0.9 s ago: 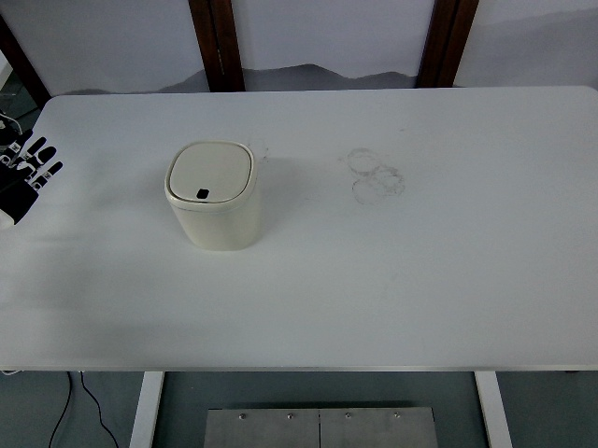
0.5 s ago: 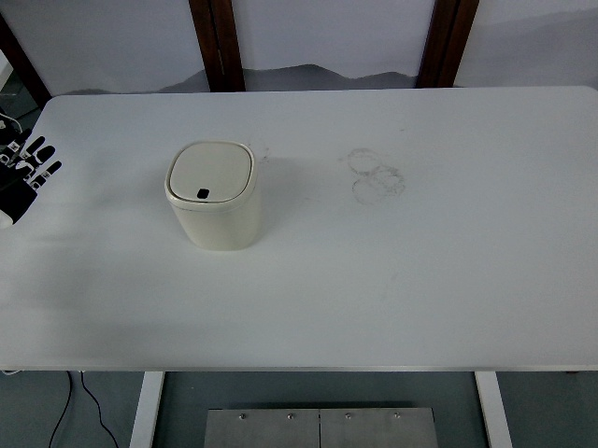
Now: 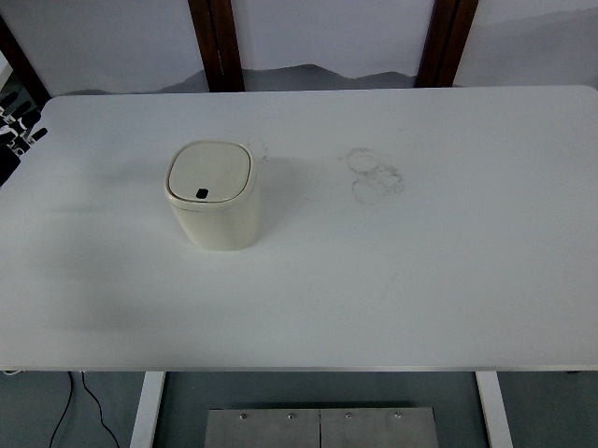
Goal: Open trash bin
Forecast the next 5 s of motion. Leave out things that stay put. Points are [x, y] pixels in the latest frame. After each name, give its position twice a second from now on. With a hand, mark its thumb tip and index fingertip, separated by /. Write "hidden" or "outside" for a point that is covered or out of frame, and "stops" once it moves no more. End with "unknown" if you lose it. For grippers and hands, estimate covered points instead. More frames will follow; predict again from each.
cream trash bin lid: [210, 172] [210, 172] [210, 172] [210, 172] [211, 173] [207, 139] [210, 122] stops
black and white robot hand: [39, 114]/[46, 131] [104, 75]/[107, 85] [183, 137]/[178, 117] [192, 215]/[200, 171] [191, 228]/[200, 183] [192, 185]/[199, 149] [162, 78]/[160, 68] [91, 68]/[92, 76] [55, 96]/[59, 110] [49, 128]/[56, 141] [53, 136]/[61, 149]

